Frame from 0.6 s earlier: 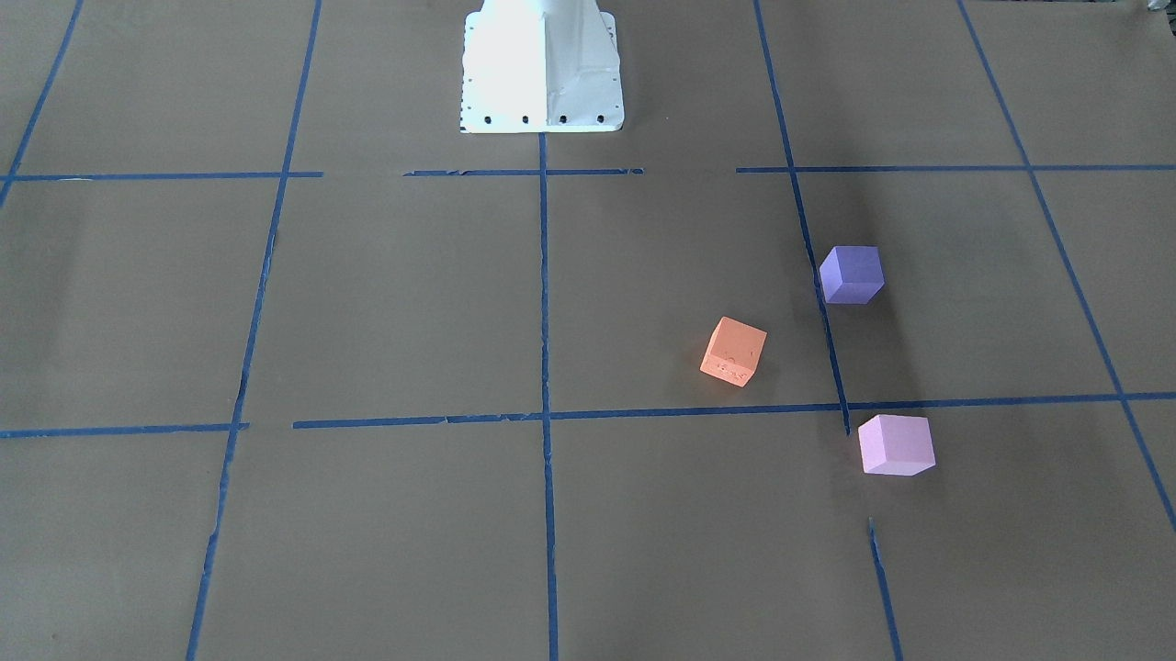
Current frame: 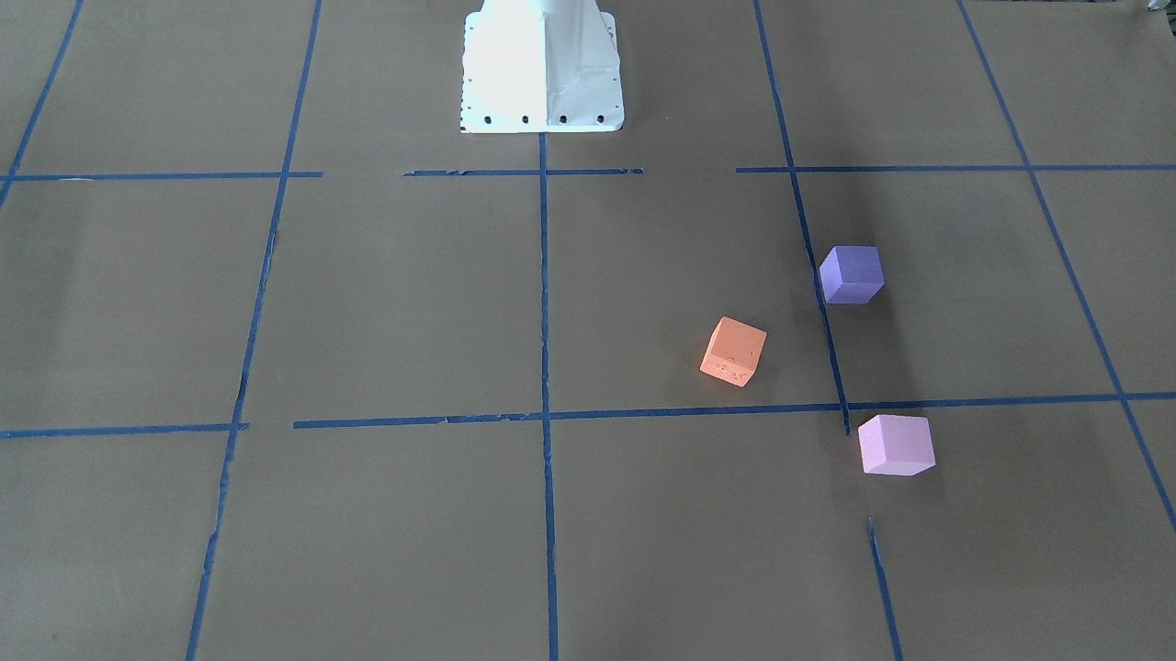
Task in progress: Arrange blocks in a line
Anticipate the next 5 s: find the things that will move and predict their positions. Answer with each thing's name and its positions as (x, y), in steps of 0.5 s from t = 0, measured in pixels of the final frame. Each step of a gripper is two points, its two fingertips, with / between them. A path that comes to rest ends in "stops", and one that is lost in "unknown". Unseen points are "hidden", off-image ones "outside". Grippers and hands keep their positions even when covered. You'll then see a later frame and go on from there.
orange block: (733, 351) (733, 351) (733, 351) (733, 351) (737, 352) (748, 355) (759, 358) (796, 358) (854, 354) (875, 353) (868, 353)
robot's left gripper: outside outside (1063, 358)/(989, 322) (835, 380)/(768, 348) (772, 367)/(709, 342) (760, 360)/(699, 341) (749, 358)/(708, 346) (846, 363)/(806, 359) (890, 351)/(852, 352) (896, 350)/(847, 350) (969, 361)/(903, 364)

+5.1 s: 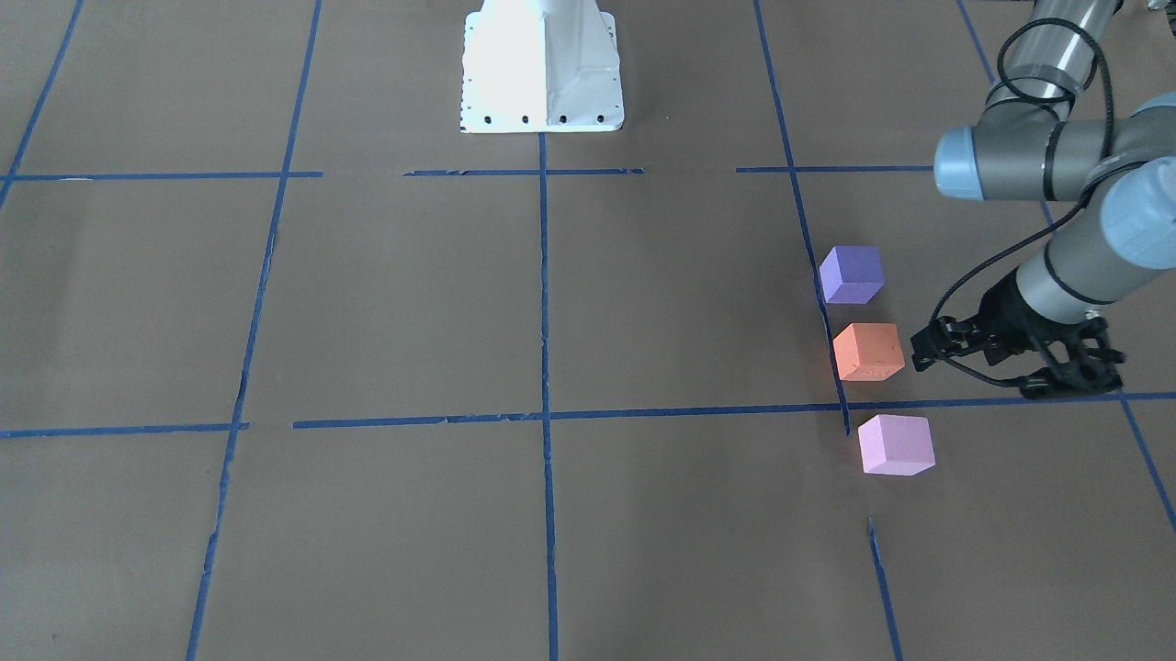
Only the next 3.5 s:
robot's left gripper: (986, 361)/(919, 365) outside/(1128, 322) outside outside outside outside stops

